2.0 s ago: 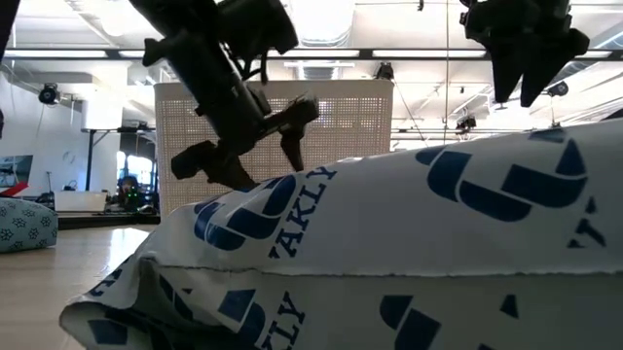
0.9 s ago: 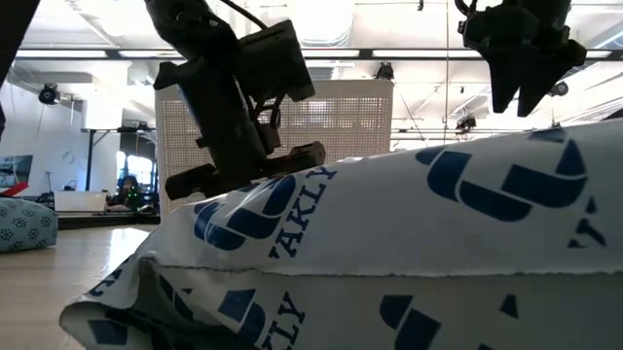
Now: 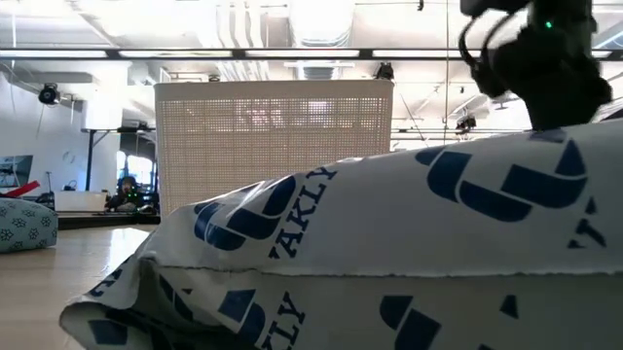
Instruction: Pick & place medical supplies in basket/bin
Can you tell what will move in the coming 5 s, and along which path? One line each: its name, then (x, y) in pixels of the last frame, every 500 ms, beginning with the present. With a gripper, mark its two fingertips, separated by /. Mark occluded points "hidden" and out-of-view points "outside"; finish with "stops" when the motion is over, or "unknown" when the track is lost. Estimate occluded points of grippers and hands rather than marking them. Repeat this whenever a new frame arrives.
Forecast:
robot's left gripper: outside (265, 51)/(279, 45) (267, 47)/(284, 37) outside outside outside outside outside (245, 8)/outside (292, 144)/(342, 130) (299, 217)/(345, 216)
robot's right gripper: (541, 151)/(559, 159) (584, 147)/(596, 158) (574, 91)/(526, 97) (460, 170)/(410, 151) (403, 211)/(358, 194) (444, 240)/(412, 233) (390, 83)/(381, 92) (333, 25)/(347, 37) (388, 14)/(403, 28) (495, 3)/(515, 25) (552, 42)/(579, 57)

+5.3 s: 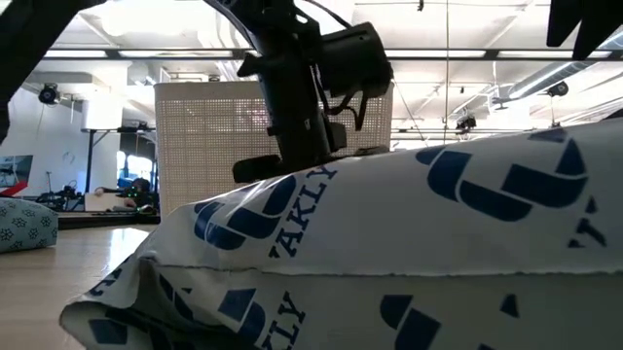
white plastic package with blue logos: (380, 251) (380, 251) (380, 251) (380, 251) (380, 251) (380, 251) (377, 251) (374, 241) (385, 204) (399, 163) (399, 138)
robot's left gripper: (306, 223)/(340, 222) (307, 234)/(317, 234) outside outside (266, 21)/(285, 5) outside (284, 140)/(314, 63) (248, 244)/(278, 213) (264, 248)/(296, 221) (277, 148)/(304, 109) (280, 118)/(308, 74)
robot's right gripper: (553, 47)/(578, 60) (525, 45)/(548, 57) (510, 36)/(533, 54) (500, 25)/(524, 50) outside/(509, 33) outside/(570, 67) (558, 98)/outside (426, 180)/(519, 283) (304, 46)/(367, 150) (329, 20)/(378, 116) (349, 41)/(366, 74)

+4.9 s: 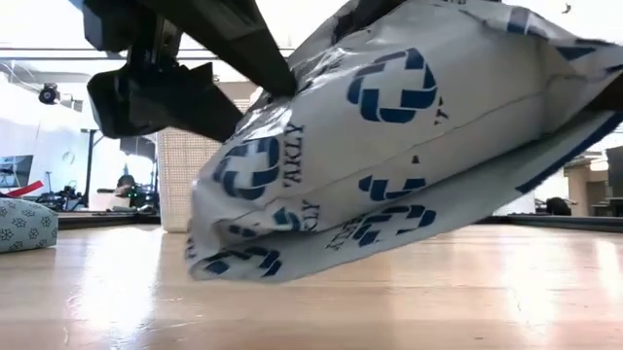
white plastic package with blue logos: (399, 138) hidden (343, 6) (337, 70) hidden hidden hidden hidden hidden hidden hidden
robot's left gripper: (279, 129)/(307, 87) outside outside outside outside outside outside outside outside (131, 2)/outside (141, 47)/(120, 18)
robot's right gripper: (347, 42)/(367, 83) outside outside (340, 21)/(351, 30) (338, 65)/(358, 75) outside outside outside outside outside outside

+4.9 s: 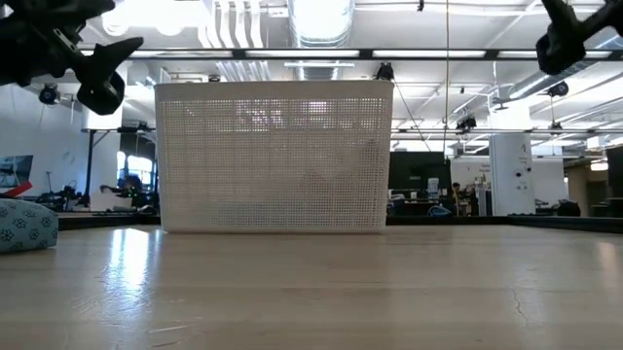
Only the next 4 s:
robot's left gripper: (141, 42)/(120, 12) (146, 74)/(128, 49) (147, 109)/(131, 89) (146, 138)/(130, 122) (144, 152)/(128, 138) stops
robot's right gripper: outside outside/(527, 1) outside/(516, 16) outside/(498, 53) (548, 50)/(496, 73) (546, 44)/(496, 82) stops

